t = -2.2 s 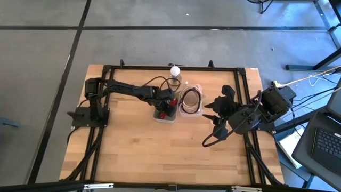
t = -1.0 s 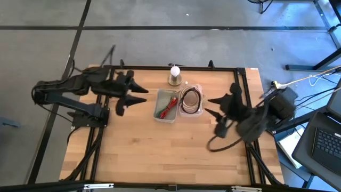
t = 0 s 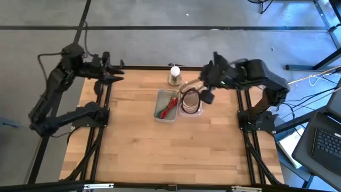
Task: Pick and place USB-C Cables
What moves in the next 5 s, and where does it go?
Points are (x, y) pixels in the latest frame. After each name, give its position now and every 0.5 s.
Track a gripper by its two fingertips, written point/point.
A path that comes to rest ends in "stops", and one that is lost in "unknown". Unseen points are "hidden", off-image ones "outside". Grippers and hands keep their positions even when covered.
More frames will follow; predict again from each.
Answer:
robot's left gripper: (126, 73)/(125, 78) (118, 79)/(117, 82) (131, 91)/(131, 91) (139, 85)/(139, 85) (141, 86)/(141, 86) (141, 87)/(141, 87) (140, 82)/(140, 82) stops
robot's right gripper: (197, 78)/(197, 78) (224, 88)/(224, 88) (218, 96)/(218, 96) (214, 91)/(214, 91) (214, 95)/(214, 95) (209, 96)/(209, 96) (208, 99)/(208, 99) (207, 103)/(207, 103) (212, 108)/(212, 107) (216, 111)/(216, 110) (214, 112)/(214, 112)

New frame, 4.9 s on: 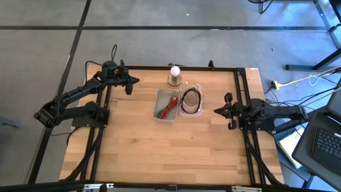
robot's left gripper: (139, 80)/(139, 81) (139, 80)/(139, 81) (139, 80)/(139, 80) (144, 90)/(144, 90) (139, 101)/(139, 102) (135, 104)/(135, 104) stops

